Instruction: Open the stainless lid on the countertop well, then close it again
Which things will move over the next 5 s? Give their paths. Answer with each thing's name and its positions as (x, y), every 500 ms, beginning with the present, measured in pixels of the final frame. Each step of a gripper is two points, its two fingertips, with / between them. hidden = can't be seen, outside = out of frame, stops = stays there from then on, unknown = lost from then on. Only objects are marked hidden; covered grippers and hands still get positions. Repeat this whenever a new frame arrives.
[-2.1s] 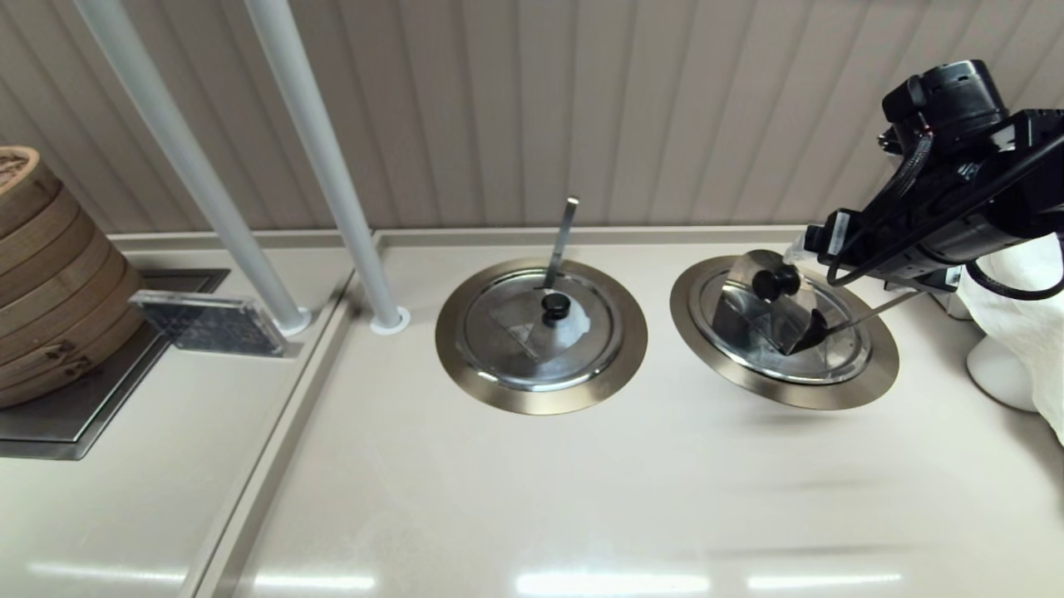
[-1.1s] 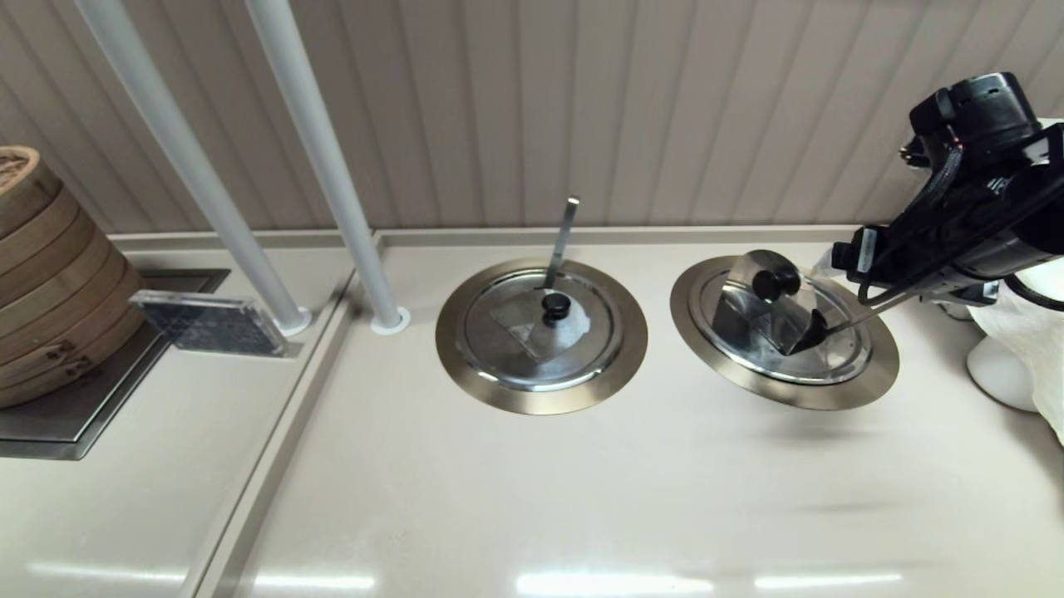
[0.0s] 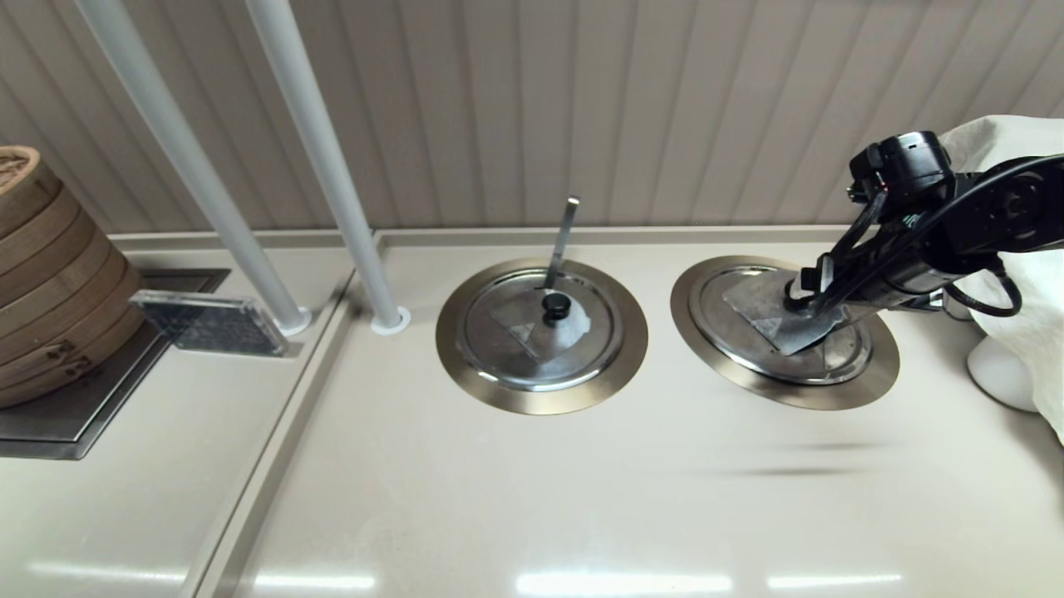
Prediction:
steel ladle: (861, 317) (861, 317) (861, 317) (862, 310) (852, 299) (832, 283) (798, 275) (791, 273) (790, 271) (796, 265) (793, 263)
robot's right gripper: (798, 294)/(888, 306) (818, 285)/(918, 310) (832, 301)/(925, 335) (810, 272)/(889, 304) (801, 267)/(875, 295) (783, 246)/(852, 273) (747, 249)/(812, 270) (735, 249)/(800, 268) (738, 244)/(803, 264) (752, 235)/(818, 257) (746, 230)/(807, 252)

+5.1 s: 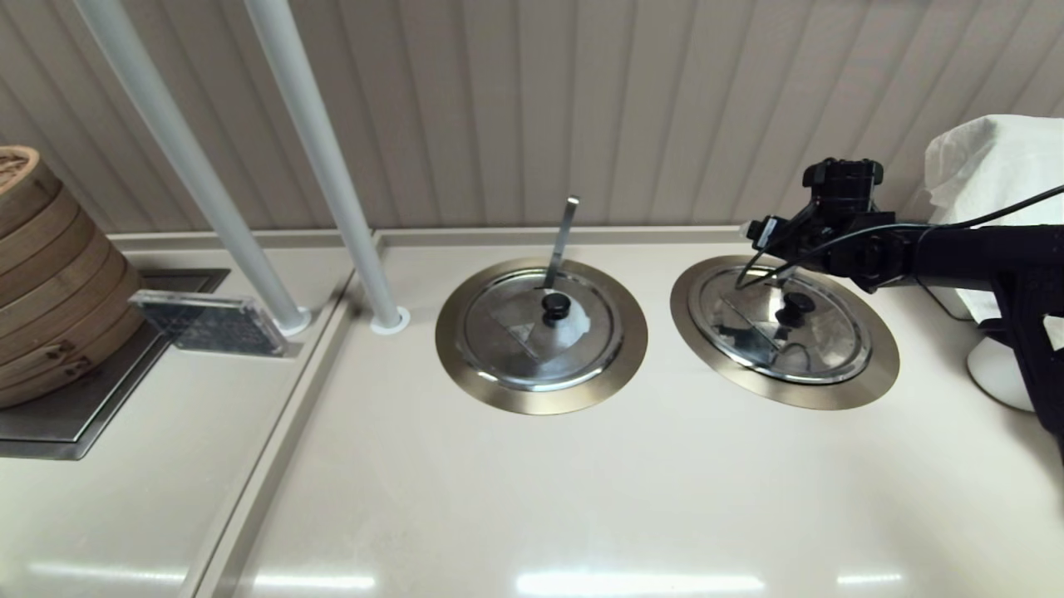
robot's right gripper: (744, 230)/(804, 252) (731, 232)/(789, 253) (757, 228)/(823, 249) (814, 158)/(893, 181) (1021, 174)/outside outside/(1023, 310) outside outside outside outside outside

